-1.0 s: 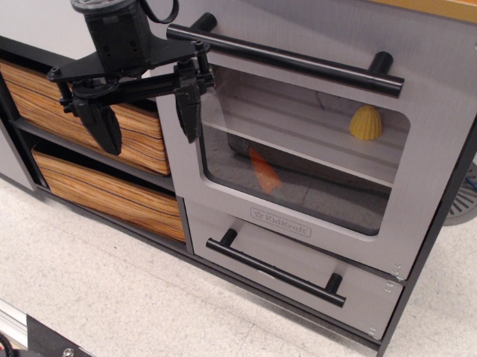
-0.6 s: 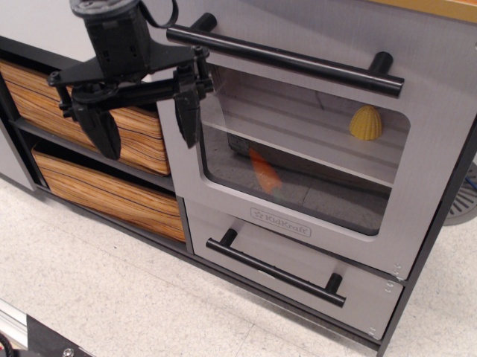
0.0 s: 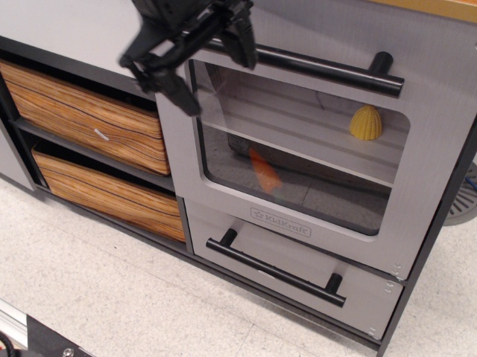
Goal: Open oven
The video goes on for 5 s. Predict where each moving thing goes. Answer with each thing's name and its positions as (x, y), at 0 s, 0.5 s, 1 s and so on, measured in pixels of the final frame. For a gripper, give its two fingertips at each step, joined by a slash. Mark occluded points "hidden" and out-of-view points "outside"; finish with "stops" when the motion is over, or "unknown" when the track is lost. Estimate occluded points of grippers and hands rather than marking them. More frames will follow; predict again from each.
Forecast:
grey oven door with window and black handle: (294, 119) (294, 119) (294, 119) (282, 129) (276, 136) (271, 142) (271, 142) (275, 136) (279, 132) (277, 134) (276, 135)
black robot gripper: (197, 115)/(251, 68) (249, 101)/(290, 48) (258, 101)/(292, 57) (239, 122)/(282, 74) (211, 118)/(261, 69) (155, 154)/(215, 110) (76, 201)/(146, 167) (32, 181)/(99, 151) (15, 138)/(76, 103) (23, 91)/(76, 54) (28, 64)/(76, 29)

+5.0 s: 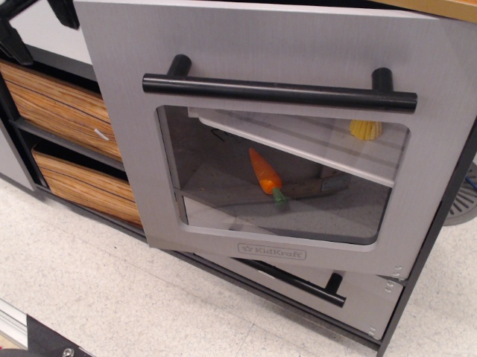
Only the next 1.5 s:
grey oven door with window and black handle: (276, 135) (272, 144) (262, 176) (267, 235)
black robot gripper: (28, 64)/(76, 29) (31, 82)/(83, 46) (0, 134)/(63, 106) (30, 234)/(118, 216)

